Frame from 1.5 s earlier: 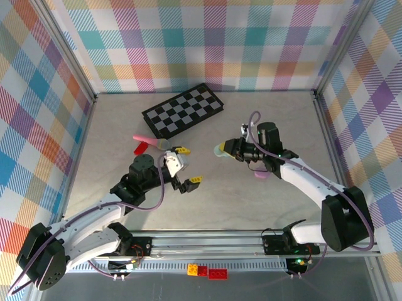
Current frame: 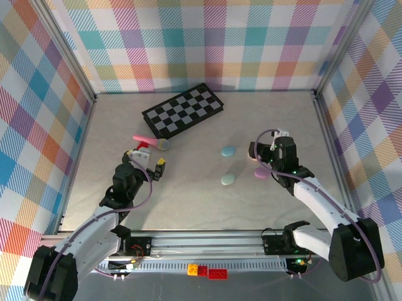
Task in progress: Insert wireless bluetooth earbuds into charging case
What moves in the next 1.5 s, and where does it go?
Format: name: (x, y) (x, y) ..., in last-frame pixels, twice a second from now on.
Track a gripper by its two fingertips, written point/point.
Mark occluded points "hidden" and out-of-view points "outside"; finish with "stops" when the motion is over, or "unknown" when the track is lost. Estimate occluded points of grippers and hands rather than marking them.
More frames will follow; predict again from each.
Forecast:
robot's left gripper: (138, 151)/(160, 159) (129, 155)/(150, 156) (129, 143)/(150, 143) (130, 145)/(151, 146)
robot's right gripper: (258, 142)/(281, 145) (269, 147)/(290, 148) (272, 144)/(293, 145) (272, 144)/(293, 145)

